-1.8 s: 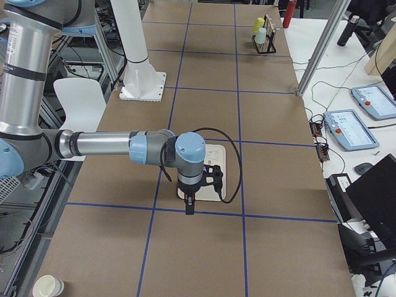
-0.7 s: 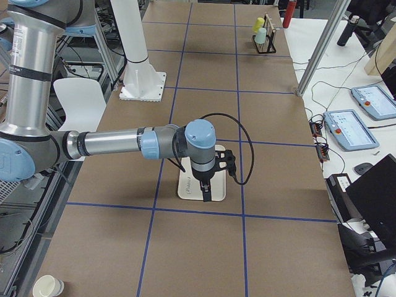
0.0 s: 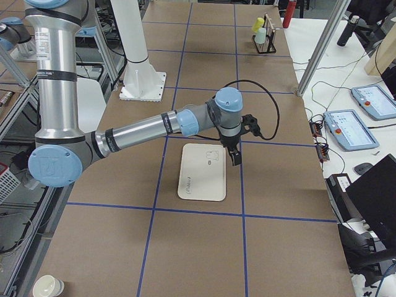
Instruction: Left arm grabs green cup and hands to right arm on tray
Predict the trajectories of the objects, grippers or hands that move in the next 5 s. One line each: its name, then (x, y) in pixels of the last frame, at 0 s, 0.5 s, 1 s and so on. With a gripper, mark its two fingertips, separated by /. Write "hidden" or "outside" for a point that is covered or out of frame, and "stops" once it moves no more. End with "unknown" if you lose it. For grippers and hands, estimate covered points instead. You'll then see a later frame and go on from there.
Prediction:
pale green cup: (260, 36) (260, 36) (260, 36) (260, 36) (260, 36) (261, 36) (262, 35) (263, 31) (264, 24) (265, 17) (255, 21)
robot's left gripper: outside (252, 6)/(250, 11) (260, 20)/(259, 27) (263, 29)/(262, 36) (263, 31)/(262, 39) (262, 32)/(261, 39) (262, 33)/(262, 38) (265, 29)/(264, 34) (268, 19)/(268, 23) (264, 13)/(265, 16) (258, 17)/(260, 20)
robot's right gripper: (226, 146)/(235, 162) (231, 130)/(240, 145) (231, 128)/(239, 143) (231, 128)/(239, 143) (231, 128)/(239, 143) (231, 128)/(239, 143) (231, 128)/(239, 143) (231, 128)/(239, 143) (231, 128)/(239, 143) (231, 120)/(238, 135) (234, 104)/(239, 119)

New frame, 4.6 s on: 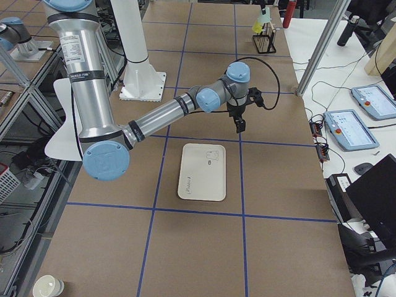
pale green cup: (265, 15) (253, 22) (242, 29) (228, 34) (216, 35) (210, 29) (206, 24) stops
robot's left gripper: (264, 13)/(264, 16) (257, 19)/(259, 22) (242, 29)/(244, 29) (228, 34)/(230, 31) (214, 36)/(216, 30) (209, 31)/(213, 24) (206, 25)/(210, 16) (204, 25)/(209, 16) (202, 24)/(206, 16) stops
robot's right gripper: (231, 117)/(238, 132) (234, 101)/(238, 116) (232, 80)/(233, 97) (229, 63)/(228, 82) (222, 46)/(222, 65) (207, 32)/(208, 50) (198, 23)/(200, 40) (197, 17)/(199, 34) (202, 13)/(203, 30) (204, 10)/(205, 27) (205, 11)/(206, 27)

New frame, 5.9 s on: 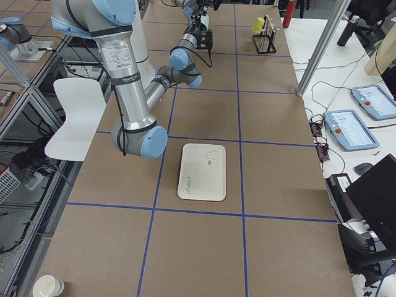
pale green cup: (203, 23) (203, 23) (203, 23) (202, 23) (201, 24) (204, 33) (211, 50) (219, 71) (227, 92) (223, 113) (217, 134)
robot's left gripper: (200, 25)/(204, 16) (200, 25)/(204, 16) (200, 25)/(204, 16) (199, 26)/(205, 15) (199, 26)/(205, 14) (200, 26)/(206, 13) (200, 28)/(206, 16) (206, 36)/(209, 28) (213, 40)/(214, 36) (216, 35)/(216, 35) (221, 22)/(218, 26)
robot's right gripper: (202, 11)/(203, 25) (201, 12)/(202, 23) (200, 15)/(201, 20) (199, 18)/(199, 19) (199, 18)/(199, 19) (202, 25)/(202, 25) (212, 44)/(211, 45) (224, 62)/(224, 63) (228, 85)/(228, 86) (226, 109)/(226, 110) (221, 130)/(221, 131)

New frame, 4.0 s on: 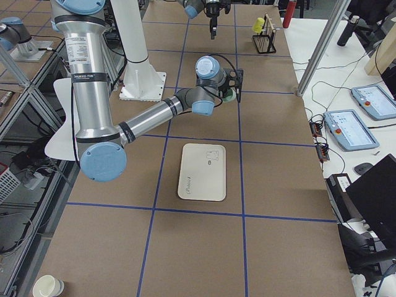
pale green cup: (228, 93) (222, 114) (216, 135) (211, 155) (205, 158) (205, 156) (205, 155) (206, 157) stops
robot's left gripper: (213, 40)/(215, 36) (217, 34)/(216, 35) (221, 21)/(218, 25) (222, 9)/(218, 14) outside/(217, 4) outside outside outside outside outside outside
robot's right gripper: (228, 87)/(228, 88) (226, 111)/(226, 112) (220, 132)/(221, 133) (211, 151)/(211, 151) (204, 154)/(204, 155) (205, 150)/(205, 150) (204, 151)/(204, 152) (206, 152)/(206, 154) (209, 145)/(211, 155) (216, 142)/(221, 156) (217, 160)/(223, 177)

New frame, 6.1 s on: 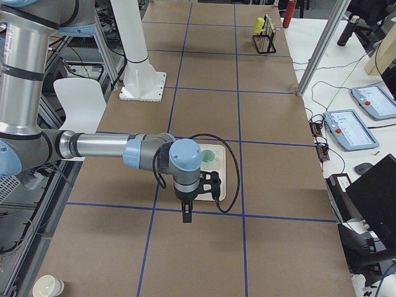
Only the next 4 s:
robot's right gripper: (188, 195)/(188, 218) (199, 190)/(199, 212) (200, 187)/(201, 209) stops

